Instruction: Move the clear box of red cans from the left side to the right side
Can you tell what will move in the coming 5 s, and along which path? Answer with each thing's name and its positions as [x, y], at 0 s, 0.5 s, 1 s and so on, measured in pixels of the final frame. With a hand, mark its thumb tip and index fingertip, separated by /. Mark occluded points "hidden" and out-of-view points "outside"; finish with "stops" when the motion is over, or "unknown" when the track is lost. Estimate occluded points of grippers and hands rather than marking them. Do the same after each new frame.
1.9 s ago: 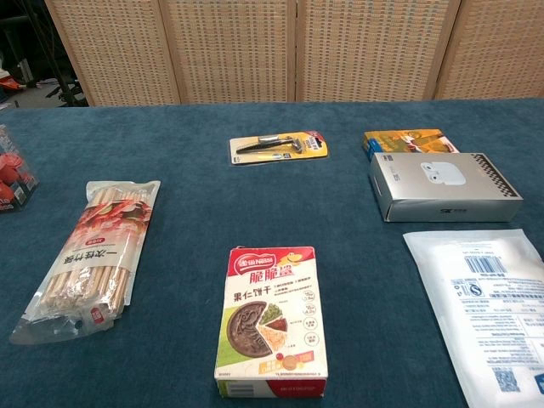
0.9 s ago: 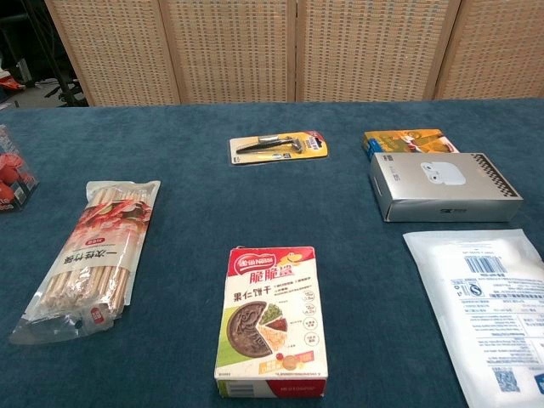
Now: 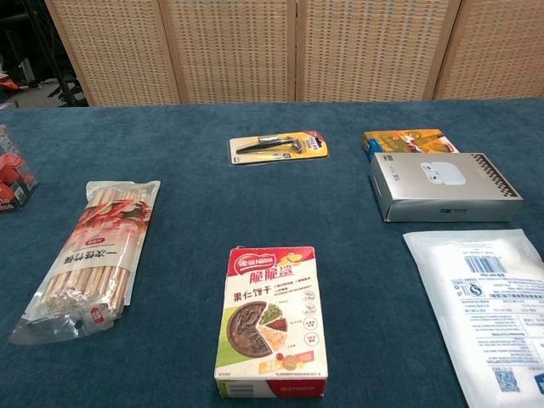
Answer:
clear box of red cans: [3, 168] [3, 168] [3, 168] [4, 165] [6, 159] [41, 125] [145, 116] [198, 152] [227, 166] [232, 169] [232, 170]
left robot hand: outside outside outside outside outside [33, 121]/[57, 71] [131, 116]/[156, 69] [195, 155]/[212, 110] [224, 167]/[244, 123] [235, 174]/[256, 125] [224, 122]/[243, 65]

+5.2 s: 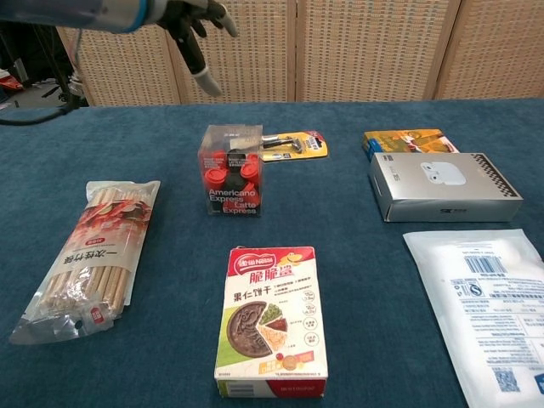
clear box of red cans: [232, 170] [232, 170] [232, 170] [232, 170] [232, 170] [232, 170] [232, 170] [233, 170] [237, 170] [243, 168] [259, 151]
left robot hand: [218, 94]/[235, 35] [77, 78]/[75, 9] outside outside outside outside outside outside outside outside outside
right robot hand: outside outside outside [475, 189]/[427, 78] [336, 173]/[297, 85] [263, 158]/[240, 86] [259, 173]/[245, 109] [259, 188]/[245, 127] [264, 190]/[252, 136] [269, 182]/[259, 138] [286, 163]/[274, 119]

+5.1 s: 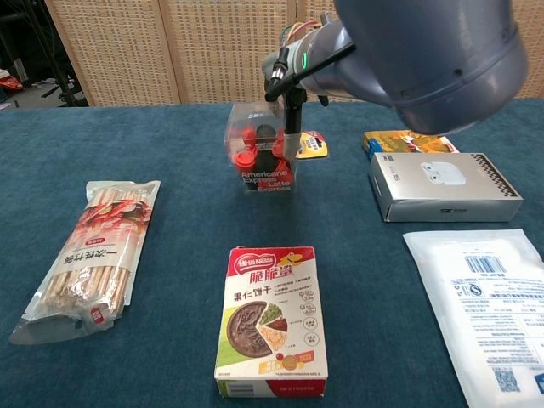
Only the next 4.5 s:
clear box of red cans: [262, 147] [330, 107] [407, 85] [474, 83] [526, 99] [542, 118] [541, 136] [537, 154] [541, 167] [540, 166]
right robot hand: [289, 159]/[277, 115] [358, 118]/[346, 74] [435, 95]/[426, 52] [505, 95]/[499, 49] outside outside outside outside outside outside

